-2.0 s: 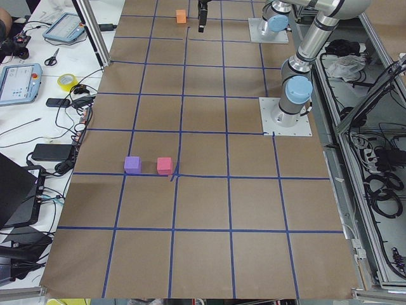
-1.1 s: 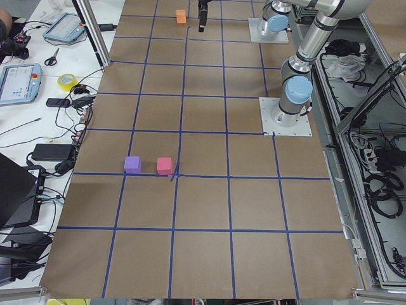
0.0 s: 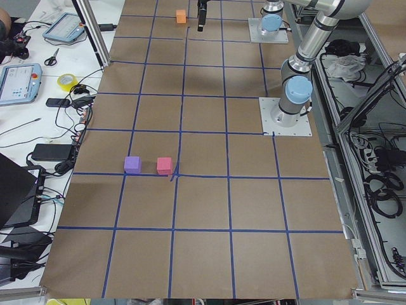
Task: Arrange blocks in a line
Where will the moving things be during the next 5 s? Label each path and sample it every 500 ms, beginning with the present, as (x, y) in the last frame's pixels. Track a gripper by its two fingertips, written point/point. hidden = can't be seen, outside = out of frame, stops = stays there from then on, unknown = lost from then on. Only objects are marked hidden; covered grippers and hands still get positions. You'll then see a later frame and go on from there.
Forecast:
orange block: (181, 17) (181, 17) (181, 17) (181, 17) (179, 16) (177, 16) (173, 19) (172, 27) (176, 40) (178, 51) (178, 62)
robot's right gripper: outside (180, 10)/(178, 3) (180, 18)/(179, 11) (181, 21)/(180, 15) (182, 20)/(181, 15) (178, 19)/(178, 15) (174, 21)/(174, 17) (170, 32)/(171, 27) (176, 43)/(177, 38) (178, 55)/(180, 50) (178, 65)/(179, 59)

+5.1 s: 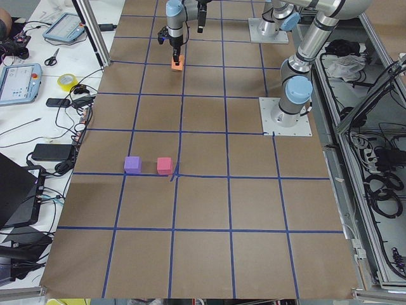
robot's left gripper: (199, 34)/(199, 22) (200, 34)/(199, 22) (199, 34)/(198, 22) (196, 35)/(196, 23) (187, 39)/(187, 27) (181, 46)/(182, 34) (177, 55)/(177, 44) (174, 58)/(174, 47) (173, 60)/(173, 50) (175, 61)/(175, 51) (177, 67)/(177, 57)
robot's right gripper: (178, 66)/(179, 60) (177, 69)/(178, 63) (176, 68)/(177, 62) (176, 69)/(177, 63) (176, 69)/(177, 62) (174, 64)/(176, 54) (174, 36)/(175, 27) (181, 13)/(182, 5) outside outside outside

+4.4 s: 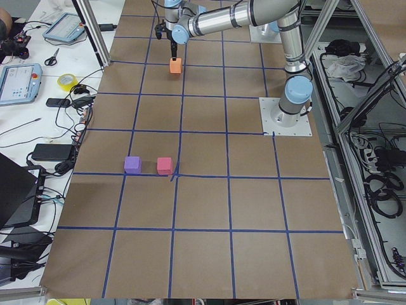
orange block: (176, 65) (176, 65) (176, 65) (176, 65) (169, 72) (163, 78) (159, 98) (155, 121) (151, 143) (147, 155) (148, 158)
robot's left gripper: (175, 61)/(174, 51) (176, 65)/(176, 55) (177, 70)/(177, 61) (176, 71)/(177, 63) (172, 70)/(172, 64) (164, 81)/(164, 75) (159, 105)/(159, 98) (155, 128)/(156, 119) (152, 149)/(153, 140) (147, 161)/(149, 151) (148, 164)/(149, 154)

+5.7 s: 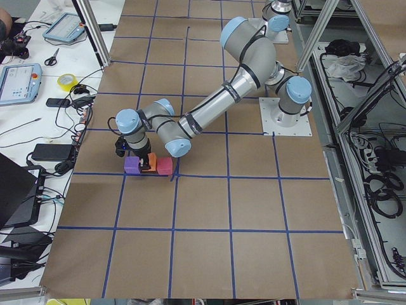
robot's left gripper: (149, 168)/(150, 158) (148, 169)/(149, 159) (149, 170)/(150, 161) (149, 170)/(150, 161) (149, 170)/(150, 161) (150, 171)/(151, 161) (149, 172)/(151, 160) (146, 165)/(150, 149) (154, 116)/(158, 100) (166, 55)/(170, 43) (180, 34)/(184, 22)

